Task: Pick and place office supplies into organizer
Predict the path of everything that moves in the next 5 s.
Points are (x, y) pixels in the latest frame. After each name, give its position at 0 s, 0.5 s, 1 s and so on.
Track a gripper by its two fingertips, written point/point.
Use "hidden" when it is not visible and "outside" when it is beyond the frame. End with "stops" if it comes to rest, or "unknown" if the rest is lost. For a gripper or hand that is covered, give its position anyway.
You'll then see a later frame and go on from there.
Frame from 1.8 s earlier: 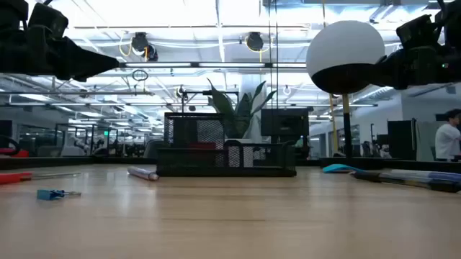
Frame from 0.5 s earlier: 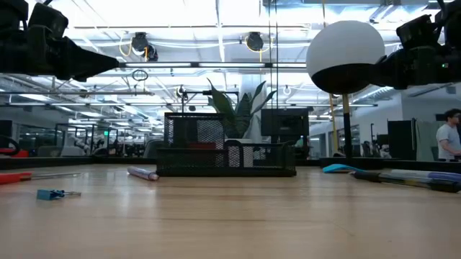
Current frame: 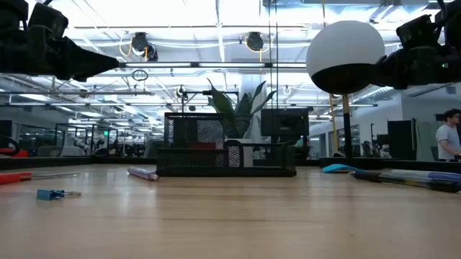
robot's right gripper: (350, 79)/(349, 79) (350, 80)/(349, 79) (350, 80)/(349, 79) (350, 80)/(349, 79) (350, 79)/(349, 79) (350, 80)/(349, 80) (350, 80)/(349, 79) (350, 80)/(349, 79) (350, 79)/(349, 79) (351, 63)/(349, 68) (384, 8)/(376, 18)

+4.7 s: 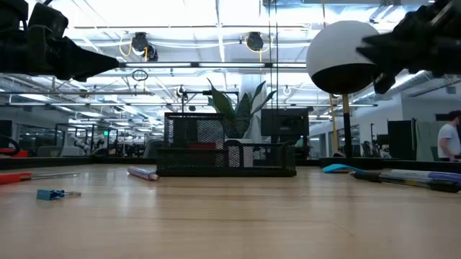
robot's right gripper: (367, 40)/(361, 47) outside outside outside (359, 26)/(361, 35) (433, 81)/(435, 83) (449, 83)/(452, 84) outside outside outside outside

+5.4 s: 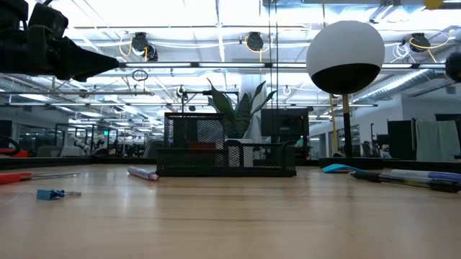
light grey pen: hidden hidden hidden hidden hidden hidden (359, 106) (232, 55) (206, 33) (208, 42) (210, 50)
robot's right gripper: outside outside outside outside outside outside (346, 109)/(340, 110) (229, 58)/(228, 59) (206, 32)/(206, 33) (232, 22)/(232, 23) (211, 54)/(211, 55)

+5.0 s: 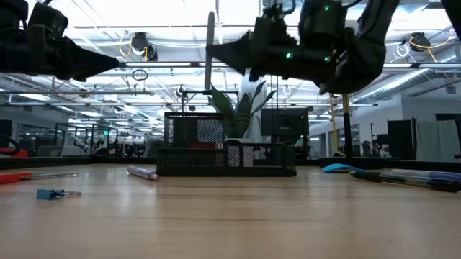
light grey pen: (210, 50) (208, 80) (207, 114) (200, 137) (196, 143) stops
robot's right gripper: (211, 54)/(211, 55) (210, 74)/(210, 75) (209, 77)/(211, 79) (209, 76)/(211, 79) (209, 65)/(211, 69) (232, 73)/(231, 76) (281, 70)/(276, 72) (325, 100)/(322, 104) (365, 103)/(357, 108) (400, 116)/(383, 117) (439, 129)/(415, 128)

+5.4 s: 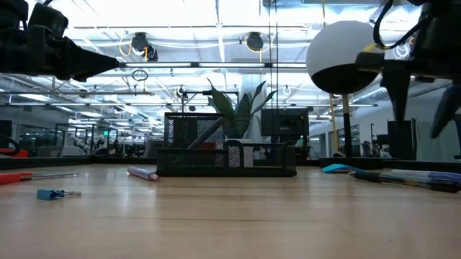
pen with purple cap: (429, 175) (429, 175) (431, 175) (441, 176) (445, 173) (405, 145) (352, 123) (298, 77) (243, 26) (241, 34) (239, 41)
robot's right gripper: (427, 128)/(396, 123) (436, 147)/(404, 143) outside/(428, 173) (455, 177)/(448, 176) (452, 171)/(445, 171) (405, 140)/(399, 139) (347, 118)/(343, 117) (273, 60)/(271, 59) (241, 16)/(241, 17) (250, 35)/(250, 36) (246, 34)/(247, 35)

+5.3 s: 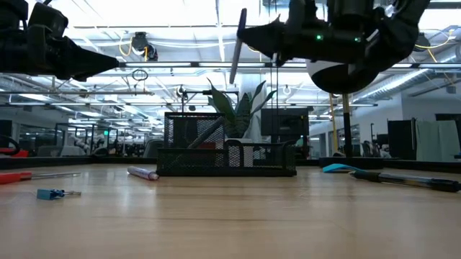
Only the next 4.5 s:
pen with purple cap: (238, 46) (223, 70) (215, 91) (217, 107) (219, 123) (220, 133) stops
robot's right gripper: (237, 35)/(237, 36) (215, 65)/(215, 66) (216, 79)/(217, 80) (217, 82)/(218, 84) (217, 80)/(218, 82) (220, 53)/(220, 54) (243, 56)/(242, 57) (280, 86)/(274, 85) (289, 96)/(284, 94) (308, 95)/(303, 95)

